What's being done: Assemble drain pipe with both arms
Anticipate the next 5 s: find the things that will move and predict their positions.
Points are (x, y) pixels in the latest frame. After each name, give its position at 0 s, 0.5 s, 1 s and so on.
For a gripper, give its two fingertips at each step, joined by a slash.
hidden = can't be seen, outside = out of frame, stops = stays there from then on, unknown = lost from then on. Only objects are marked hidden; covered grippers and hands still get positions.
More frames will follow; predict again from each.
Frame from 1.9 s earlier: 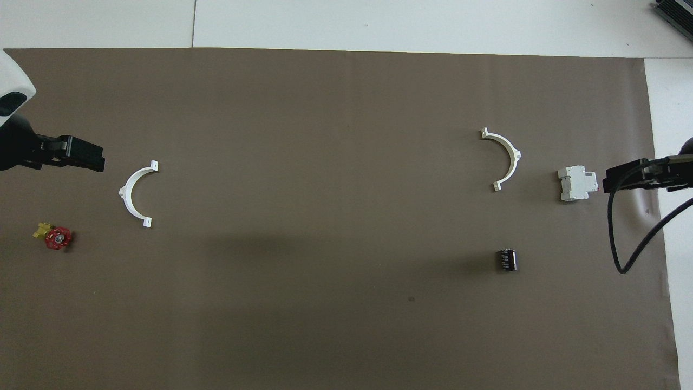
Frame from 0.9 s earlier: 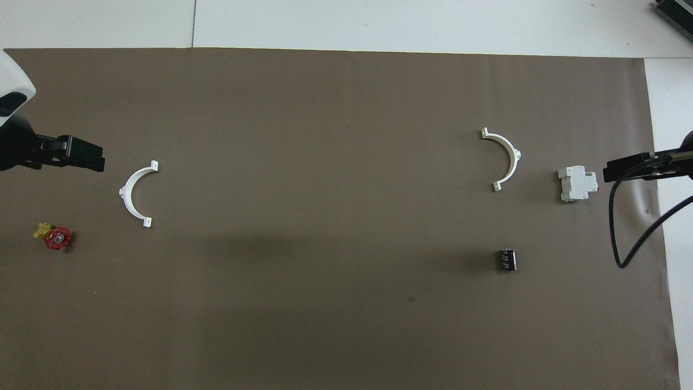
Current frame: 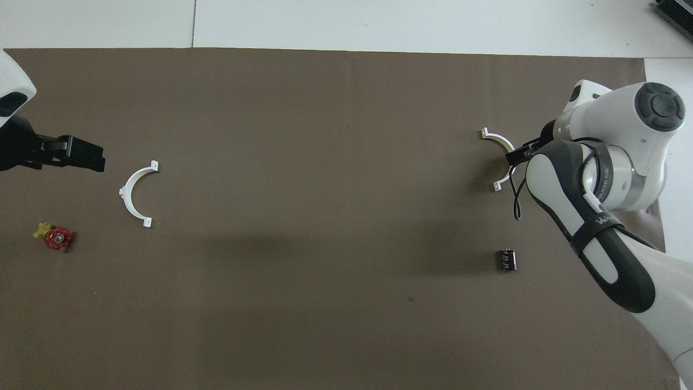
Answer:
white half-ring pipe clamp: (501, 159) (501, 159) (504, 161) (499, 162) (467, 145) (393, 161) (350, 187) (342, 197) (337, 204) stops
robot's right gripper: (546, 140)/(511, 156) (529, 145)/(501, 160) (522, 152)/(510, 158) (517, 150)/(510, 152) (475, 144)/(467, 145) (410, 166)/(402, 166) (361, 192)/(352, 192) (357, 198)/(349, 197) (355, 203)/(347, 203) stops

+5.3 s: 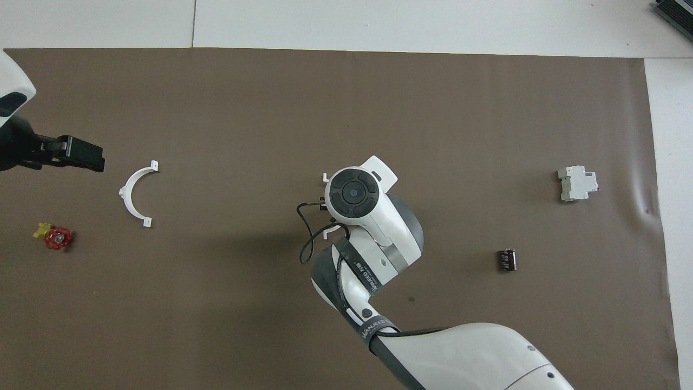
robot's left gripper: (96, 163)/(37, 161) (96, 163)/(37, 161) (98, 163)/(40, 162) (95, 168)/(39, 169) (107, 181)/(57, 183) (112, 197)/(67, 202) (144, 189)/(106, 205) (143, 200)/(106, 215) (148, 203)/(111, 215) (144, 201)/(107, 213) (139, 203)/(119, 211)
robot's right gripper: (357, 205)/(349, 205) (376, 196)/(343, 195) (441, 160)/(397, 157) (549, 155)/(500, 148) (621, 192)/(566, 185) (666, 202)/(611, 197) outside/(639, 190) (682, 192)/(619, 188) stops

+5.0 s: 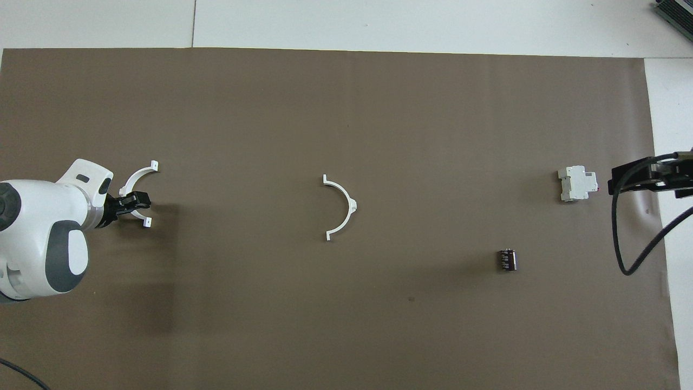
white half-ring pipe clamp: (137, 194) (143, 196) (173, 192) (234, 197) (279, 207) (299, 214) (298, 201) (298, 198) (301, 202) (304, 206) (307, 207)
robot's left gripper: (140, 203)/(118, 211) (134, 207)/(131, 208) (190, 201)/(188, 203) (253, 213)/(251, 215) (286, 228)/(284, 231) (299, 229)/(297, 231) (298, 214)/(296, 216) (298, 212)/(296, 214) (301, 217)/(299, 219) stops

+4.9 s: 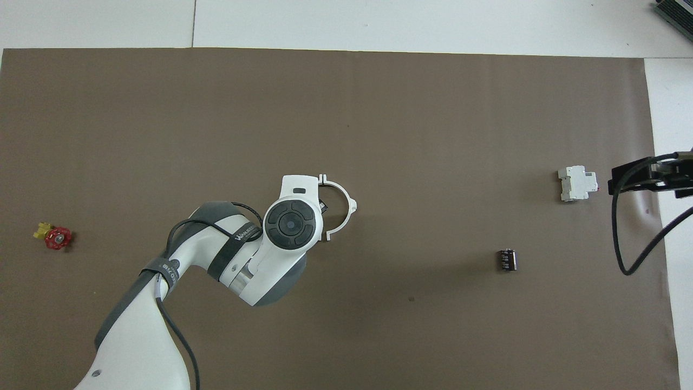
robot's left gripper: (304, 221)/(301, 223) (304, 221)/(301, 223) (304, 221)/(302, 223) (304, 221)/(302, 223) (305, 220)/(303, 222) (305, 220)/(303, 222) (305, 221)/(303, 223) (305, 221)/(303, 223) (312, 214)/(297, 229) (317, 209)/(292, 234) (312, 202)/(285, 230)

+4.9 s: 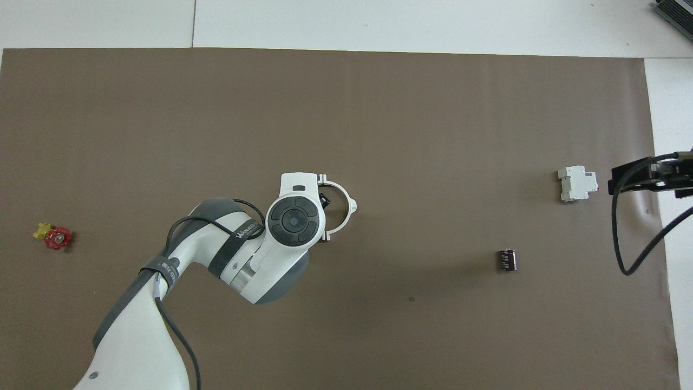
robot's left gripper: (315, 207)/(288, 234) (272, 187)/(237, 212) (179, 174)/(130, 191) (102, 176)/(45, 185) (88, 179)/(32, 185) (62, 187)/(5, 185) (72, 179)/(15, 175) (71, 162)/(15, 162) (81, 162)/(27, 162) (82, 162)/(28, 162) (76, 166)/(22, 166)

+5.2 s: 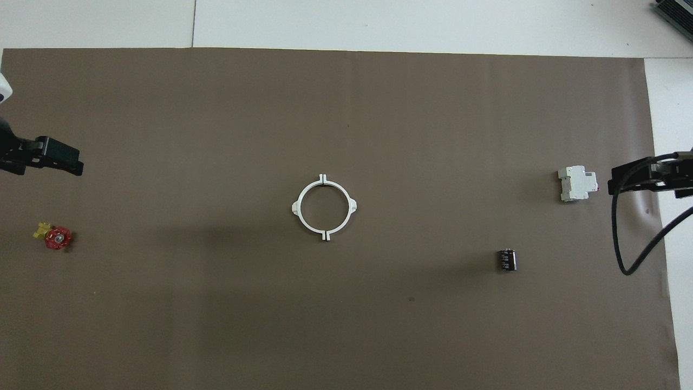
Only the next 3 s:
robot's left gripper: (74, 167)/(19, 167) (72, 170)/(15, 169) (99, 168)/(42, 169) (97, 168)/(40, 170) stops

